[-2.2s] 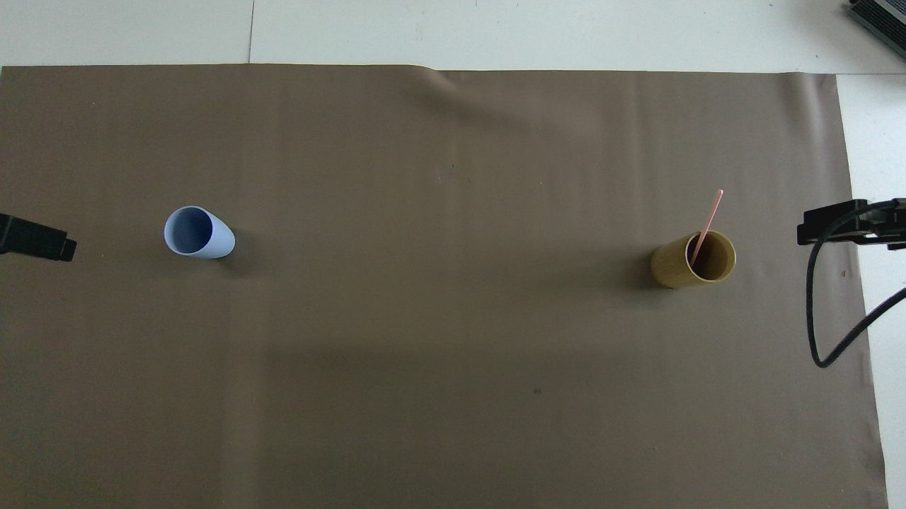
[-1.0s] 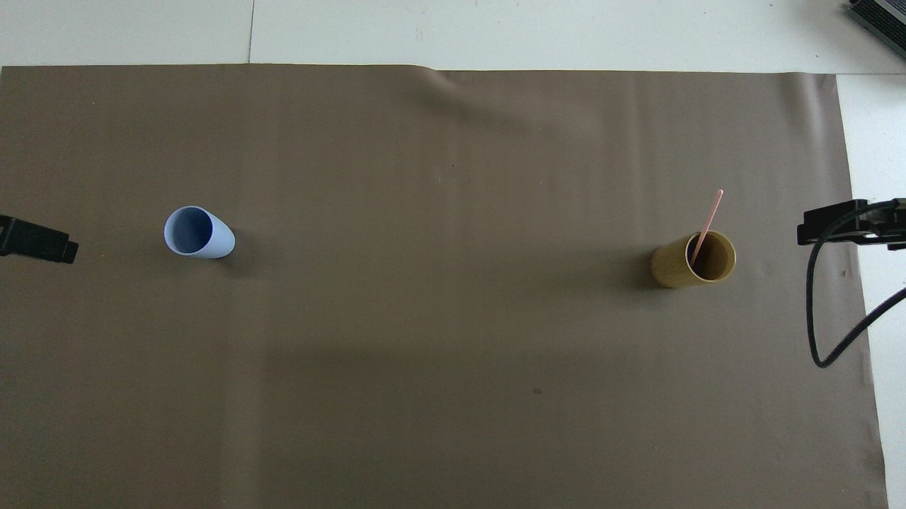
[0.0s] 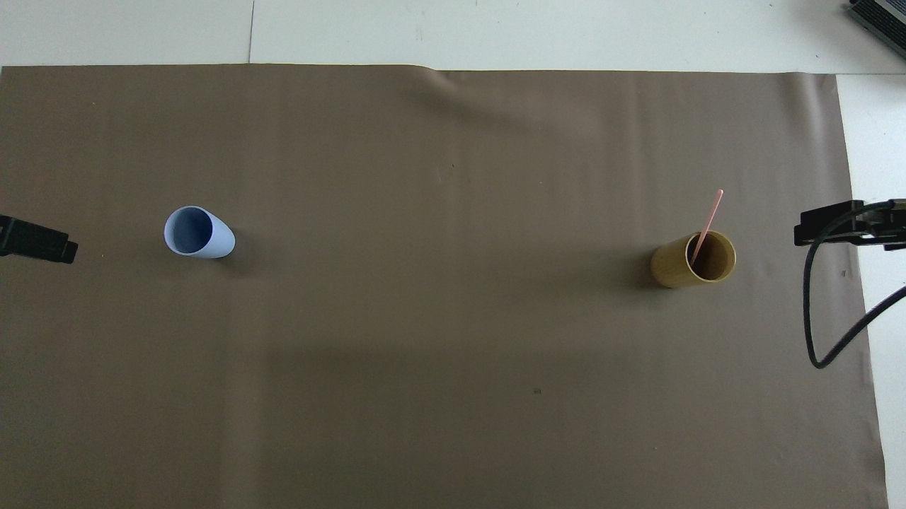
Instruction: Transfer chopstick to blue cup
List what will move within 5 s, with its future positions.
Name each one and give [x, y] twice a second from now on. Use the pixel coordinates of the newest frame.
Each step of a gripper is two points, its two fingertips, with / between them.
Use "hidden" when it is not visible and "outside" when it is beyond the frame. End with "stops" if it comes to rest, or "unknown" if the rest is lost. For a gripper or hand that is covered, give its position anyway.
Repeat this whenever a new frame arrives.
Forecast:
blue cup: [200, 233] [200, 233] [200, 233] [200, 233] [200, 233] [200, 233] [200, 233] [200, 233] [235, 236] [397, 274] [436, 298]
robot's left gripper: [60, 250]/outside [59, 249]/outside [60, 235]/outside [99, 225]/[21, 211] [153, 217]/[89, 205] [182, 224]/[126, 215] [184, 227]/[150, 223] [177, 228]/[175, 228] [285, 237]/[282, 237] [389, 283]/[386, 283] [421, 301]/[419, 301]

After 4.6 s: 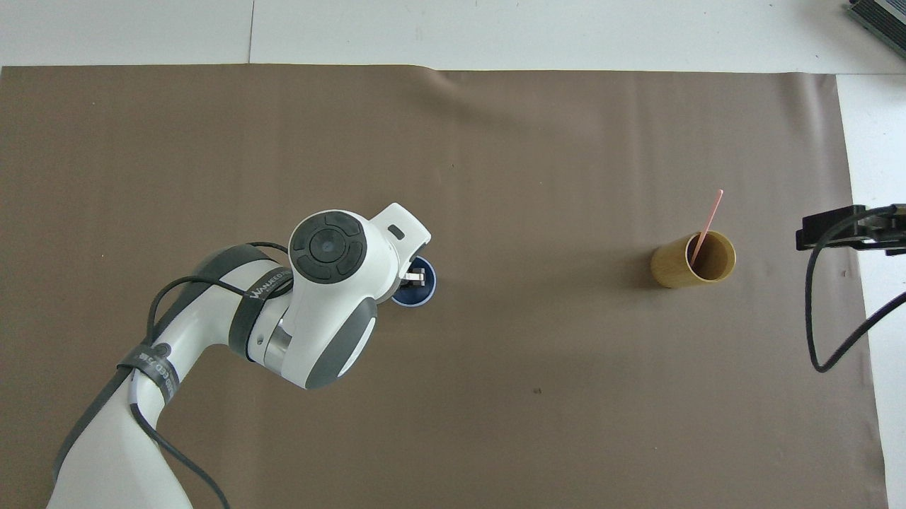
blue cup: [412, 281] [442, 303] [449, 305] stops
robot's left gripper: [400, 290]/[397, 290] [425, 302]/[419, 302] [437, 293]/[390, 293] [332, 269]/[269, 267] [164, 232]/[88, 222] [73, 223]/outside [75, 240]/outside stops
robot's right gripper: [887, 245]/[802, 240] [886, 245]/[802, 240] [886, 245]/[802, 241] [870, 232]/[789, 232] [786, 204]/[722, 214] [763, 200]/[704, 221] [741, 208]/[687, 228] [734, 207]/[702, 219] [725, 202]/[695, 212] [708, 204]/[703, 206] [714, 194]/[709, 196]

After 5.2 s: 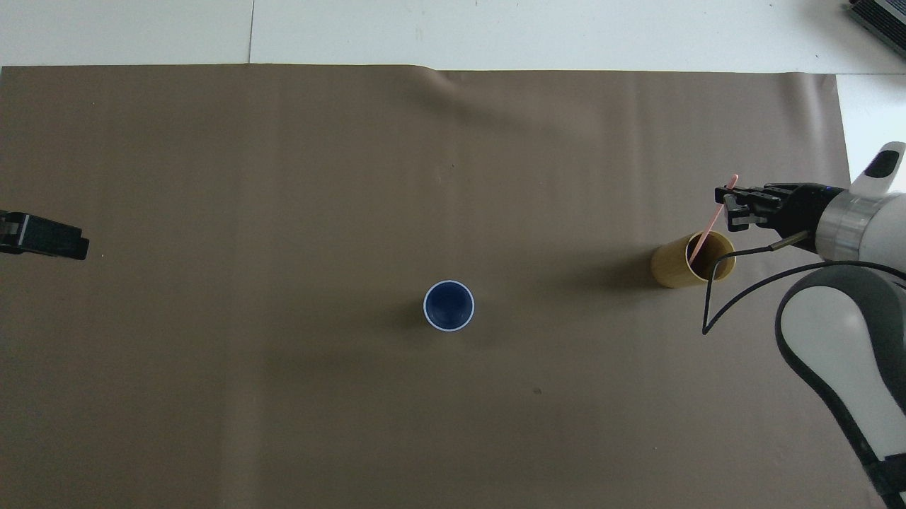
pink chopstick: [711, 223] [747, 221] [753, 216] [580, 236] [482, 253] [447, 257] [443, 263] [446, 271] [451, 278] stops
robot's right gripper: [725, 191]/[720, 193] [772, 180]/[766, 182] [699, 180]/[692, 182] [577, 198]/[569, 200] [484, 214]/[477, 216] [447, 215]/[441, 216] [445, 225]/[438, 226] [451, 241]/[445, 242] [482, 232]/[432, 241] [596, 195]/[525, 193] [719, 207]/[639, 192]

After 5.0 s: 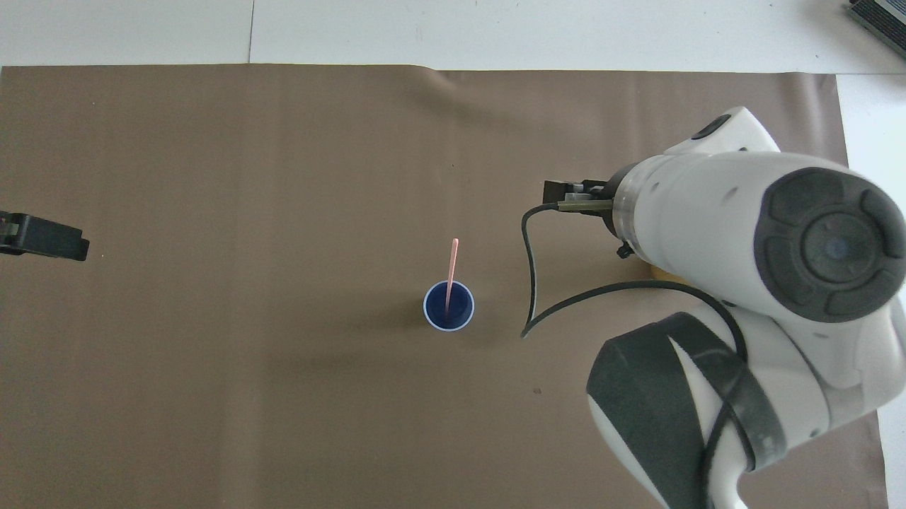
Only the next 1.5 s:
robot's right gripper: [726, 208]/[645, 192] [856, 230]/[769, 213] [897, 260]/[810, 247] [899, 266]/[813, 255]

